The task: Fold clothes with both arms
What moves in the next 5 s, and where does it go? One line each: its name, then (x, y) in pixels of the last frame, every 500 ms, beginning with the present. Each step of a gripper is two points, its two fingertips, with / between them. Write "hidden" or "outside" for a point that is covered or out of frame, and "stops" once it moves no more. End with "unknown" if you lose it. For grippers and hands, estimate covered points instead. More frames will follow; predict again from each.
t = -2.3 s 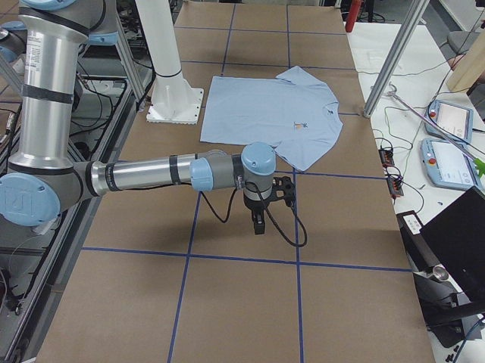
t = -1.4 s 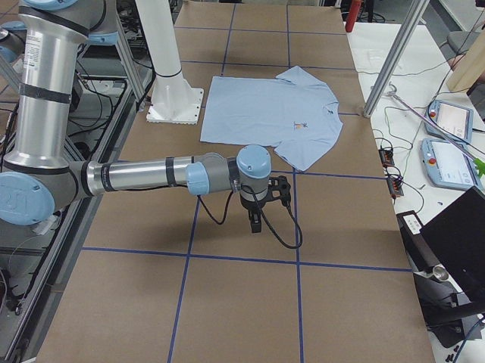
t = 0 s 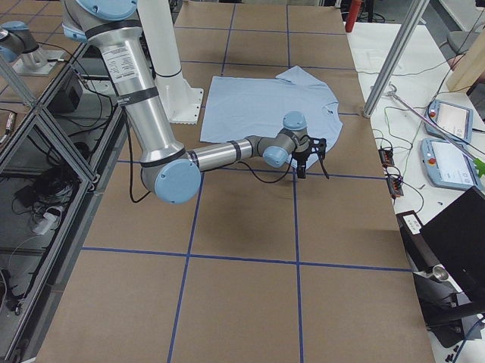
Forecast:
robot's left gripper: outside outside outside outside outside outside outside outside (290, 7)/(289, 11) (299, 38)/(299, 42) (298, 56)/(298, 60)
robot's right gripper: (305, 162)/(303, 178) (306, 160)/(304, 175) (305, 163)/(304, 175) (303, 167)/(303, 170) (305, 148)/(305, 148) (310, 128)/(310, 128) (307, 120)/(307, 122) (305, 105)/(303, 118) (297, 104)/(295, 119) (294, 107)/(292, 123) (294, 109)/(292, 125)

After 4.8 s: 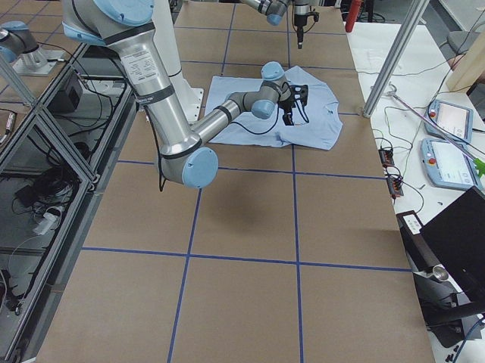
robot's left gripper: (299, 51)/(299, 55) (296, 61)/(296, 66) (295, 64)/(295, 68) (295, 65)/(294, 70) (296, 67)/(296, 70) (297, 69)/(297, 70) (300, 70)/(300, 70) (298, 80)/(298, 80) (300, 87)/(300, 87) (300, 90)/(301, 91) (287, 83)/(289, 85)
robot's right gripper: (294, 109)/(292, 125) (294, 109)/(292, 126) (294, 111)/(292, 127) (295, 112)/(292, 128) (295, 113)/(293, 129) (295, 114)/(293, 130) (295, 115)/(293, 131) (294, 116)/(292, 132) (294, 115)/(292, 132) (294, 116)/(291, 132) (285, 111)/(281, 127)

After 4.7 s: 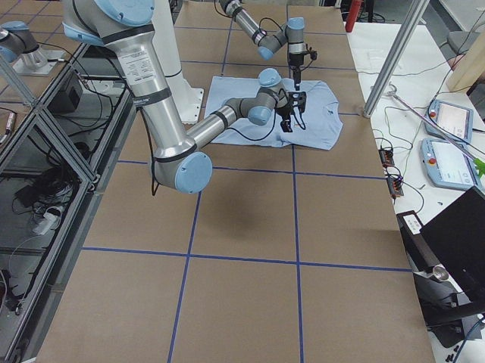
robot's left gripper: (296, 89)/(297, 92) (280, 77)/(282, 78) (261, 64)/(262, 63) (249, 61)/(251, 60) (245, 62)/(247, 61) (245, 62)/(246, 61) (245, 61)/(246, 60) (233, 67)/(236, 67) (220, 73)/(223, 77) (214, 72)/(218, 79) (214, 75)/(217, 81)
robot's right gripper: (293, 115)/(291, 131) (273, 109)/(269, 126) (235, 111)/(227, 126) (214, 118)/(205, 132) (208, 129)/(200, 143) (206, 134)/(199, 144) (203, 140)/(203, 140) (203, 136)/(203, 136) stops

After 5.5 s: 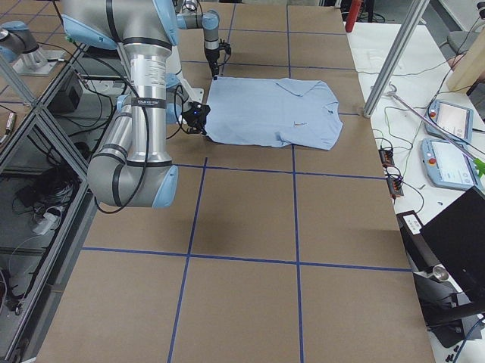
light blue T-shirt: (271, 112) (271, 111) (273, 111) (279, 111) (286, 112) (293, 112) (298, 112) stops
robot's left gripper: (214, 78)/(216, 81) (214, 79)/(214, 79) (210, 72)/(211, 72) (220, 64)/(220, 64) (250, 68)/(250, 68) (281, 68)/(281, 68) (299, 70)/(299, 70) (306, 72)/(306, 72) (309, 73)/(309, 73) stops
robot's right gripper: (205, 135)/(205, 135) (206, 134)/(206, 134) (204, 131)/(204, 131) (218, 122)/(217, 122) (255, 123)/(255, 123) (293, 131)/(293, 131) (314, 134)/(314, 135) (320, 136)/(320, 136) (324, 137)/(323, 137) (325, 136)/(324, 136) (319, 124)/(316, 130)

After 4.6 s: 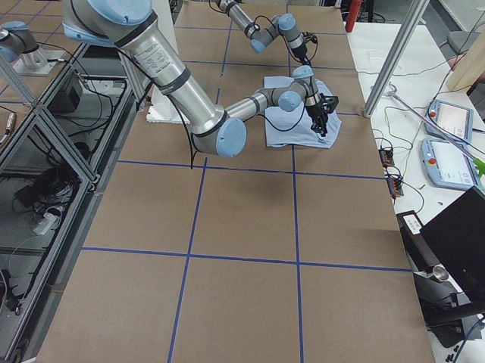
light blue T-shirt: (301, 112) (301, 112) (301, 112) (301, 112) (301, 112) (299, 113) (292, 115) (285, 117) (253, 126) (241, 129) (240, 129)
robot's left gripper: (310, 73)/(310, 73) (309, 71)/(312, 74) (307, 68)/(310, 69) (304, 66)/(309, 67) (304, 66)/(309, 67) (304, 65)/(308, 67) (303, 66)/(308, 67) (299, 65)/(304, 66) (279, 67)/(285, 66) (266, 71)/(274, 70) (249, 80)/(256, 82)
robot's right gripper: (325, 135)/(324, 136) (316, 123)/(313, 129) (288, 127)/(284, 135) (276, 135)/(270, 143) (272, 137)/(266, 145) (271, 141)/(268, 145) (269, 141)/(269, 141) (247, 131)/(246, 131) (197, 122)/(196, 122) (181, 119)/(178, 123) (215, 109)/(203, 121)

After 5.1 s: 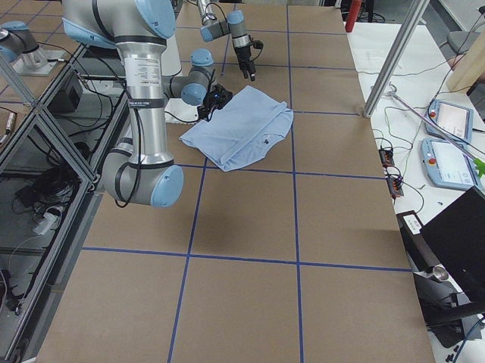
light blue T-shirt: (240, 129) (240, 129) (240, 129) (241, 128) (246, 124) (260, 116) (272, 113) (277, 112) stops
robot's left gripper: (247, 80)/(253, 83) (245, 84)/(251, 87) (246, 86)/(250, 90) (249, 88)/(250, 89) (262, 79)/(262, 79) (291, 79)/(291, 79) (316, 85)/(316, 85) (322, 88)/(322, 89) (316, 85)/(318, 87) (309, 79)/(311, 81) (303, 78)/(305, 79)
robot's right gripper: (221, 109)/(209, 121) (228, 110)/(216, 122) (237, 110)/(225, 122) (239, 109)/(227, 122) (239, 110)/(227, 122) (240, 110)/(228, 122) (242, 108)/(230, 121) (243, 104)/(232, 118) (245, 99)/(236, 112) (239, 101)/(237, 114) (232, 110)/(237, 119)

